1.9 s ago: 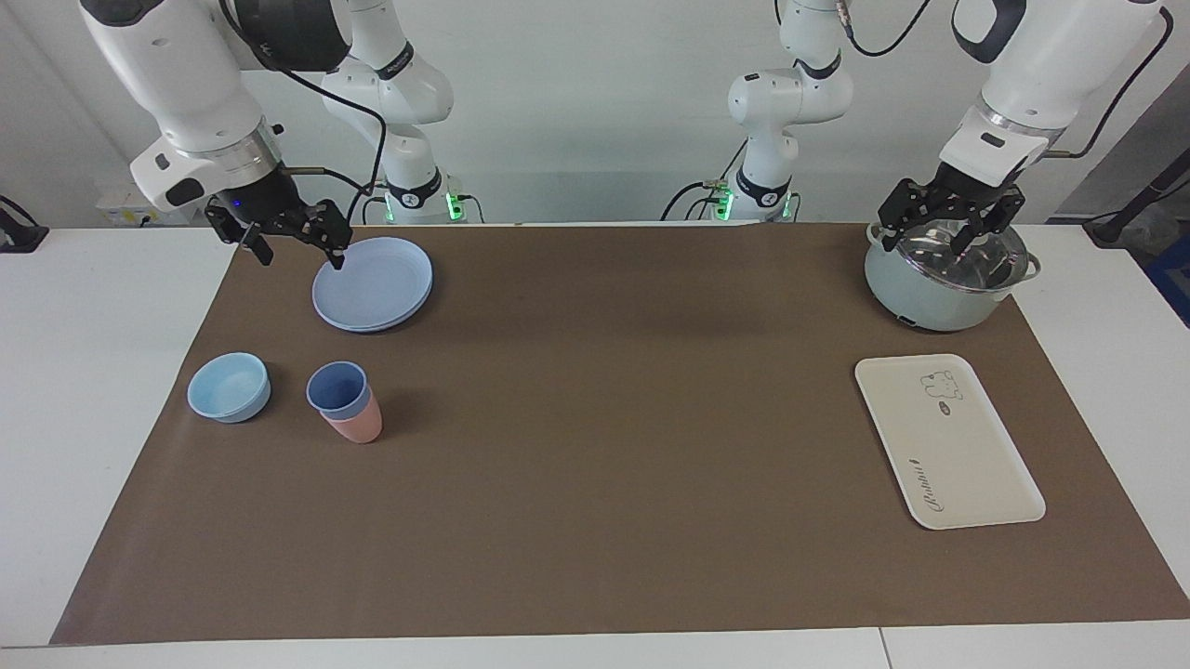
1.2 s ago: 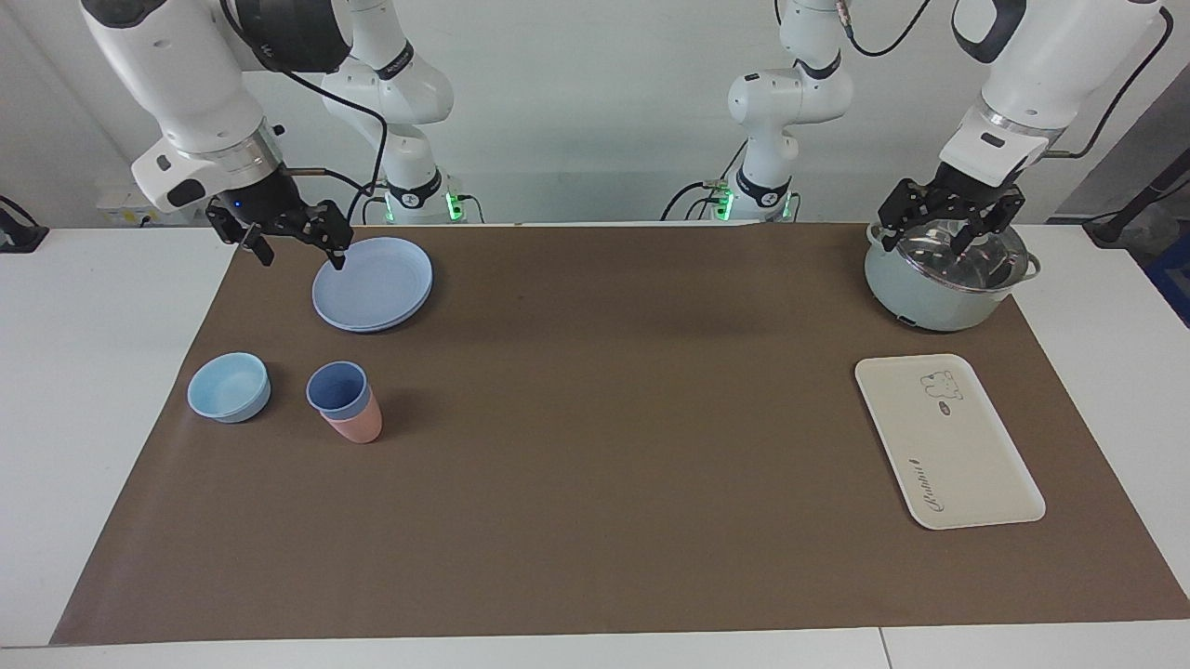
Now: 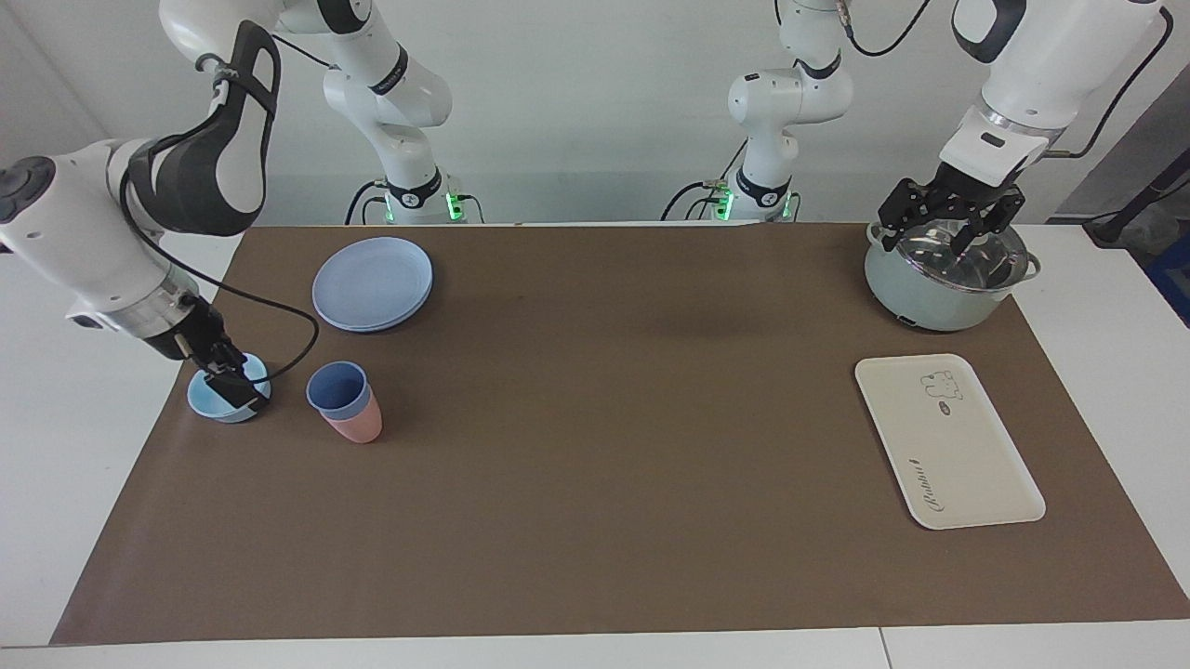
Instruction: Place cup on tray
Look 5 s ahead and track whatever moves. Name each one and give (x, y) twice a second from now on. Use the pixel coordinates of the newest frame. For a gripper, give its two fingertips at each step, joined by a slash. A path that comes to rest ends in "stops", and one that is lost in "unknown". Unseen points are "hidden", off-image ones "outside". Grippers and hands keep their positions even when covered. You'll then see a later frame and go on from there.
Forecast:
blue cup: (344, 398) (344, 398) (344, 398) (345, 397) (447, 370) (521, 347) (596, 323) (624, 315) stops
pink cup: (351, 411) (351, 411) (351, 411) (352, 410) (448, 389) (518, 367) (588, 345) (614, 337) (611, 339) stops
robot's left gripper: (891, 246)/(955, 249) (891, 246)/(955, 249) (891, 246)/(955, 249) (891, 246)/(955, 249) (891, 246)/(955, 249) (881, 246)/(946, 249) (743, 274)/(802, 274) (664, 280)/(716, 282) (638, 296)/(680, 299) (633, 319)/(663, 320) (637, 320)/(643, 320)
robot's right gripper: (249, 379)/(264, 420) (300, 408)/(305, 454) (336, 404)/(337, 451) (372, 400)/(374, 437) (453, 381)/(461, 415) (556, 361)/(564, 396) (601, 330)/(611, 364) (605, 330)/(616, 364) (603, 332)/(613, 365) (600, 333)/(611, 366) (594, 339)/(604, 372)

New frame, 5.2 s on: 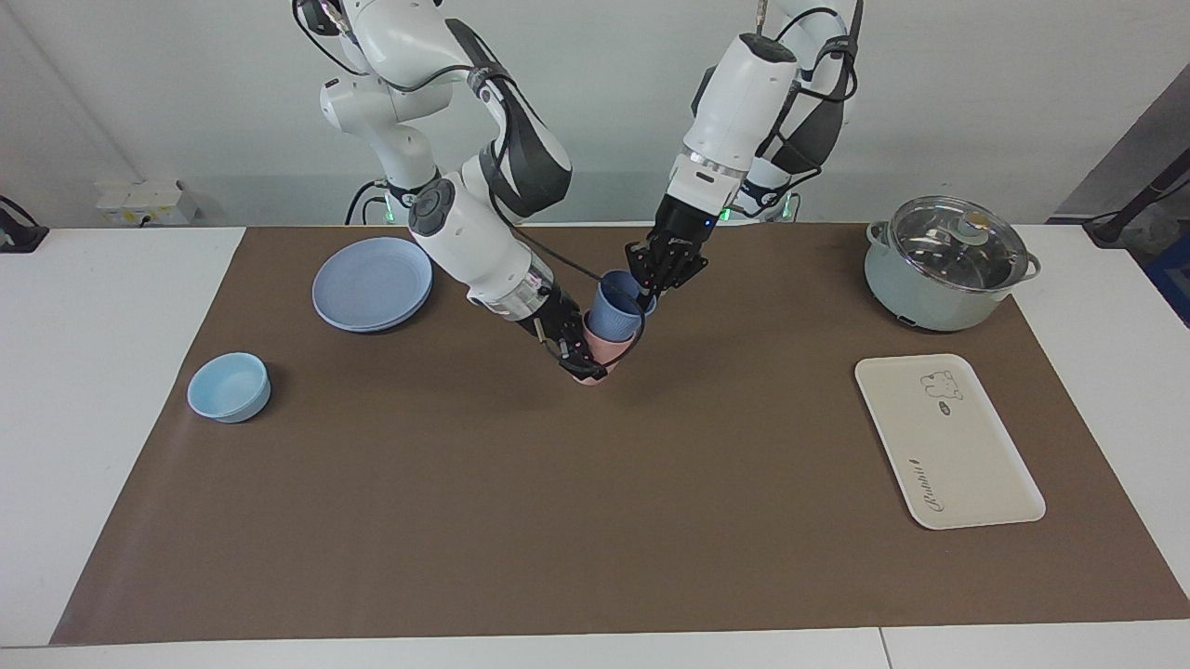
blue cup: (619, 312) (706, 271) (878, 307) (959, 373) (957, 398) (948, 405) stops
pink cup: (604, 347) (544, 373) (430, 400) (370, 418) (357, 422) (342, 426) (329, 426) stops
robot's left gripper: (643, 309)/(645, 309) (733, 262)/(736, 262) (910, 298)/(913, 298) (1000, 368)/(1002, 368) (982, 395)/(984, 395) (972, 400)/(990, 397) (973, 349)/(1031, 352) (884, 309)/(943, 318) (813, 297)/(871, 302) (857, 233)/(921, 236) (866, 239)/(930, 241)
robot's right gripper: (592, 342)/(601, 375) (543, 367)/(544, 403) (437, 393)/(429, 432) (380, 410)/(365, 450) (372, 413)/(355, 452) (348, 414)/(326, 456) (322, 404)/(305, 449) (287, 405)/(286, 445) (234, 386)/(260, 412) (287, 339)/(337, 356) (309, 307)/(363, 319)

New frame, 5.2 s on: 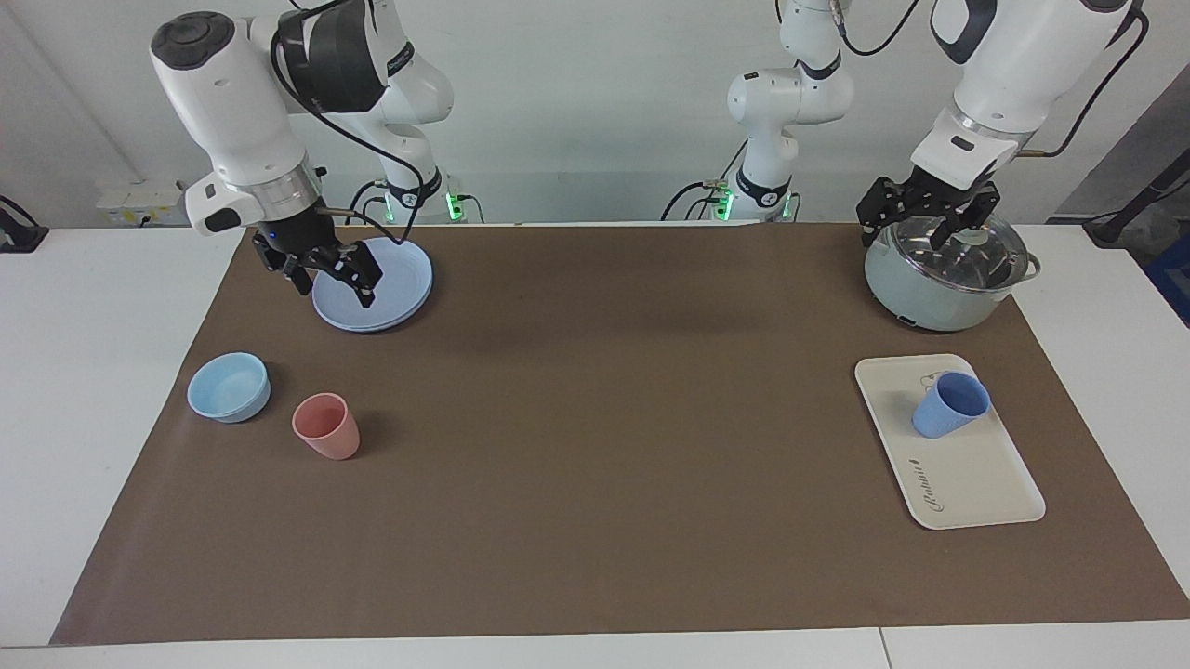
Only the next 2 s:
robot's right gripper: (310, 293)/(367, 305) (299, 267)/(360, 278) (299, 264)/(362, 272) (293, 258)/(357, 266) (294, 245)/(359, 253)

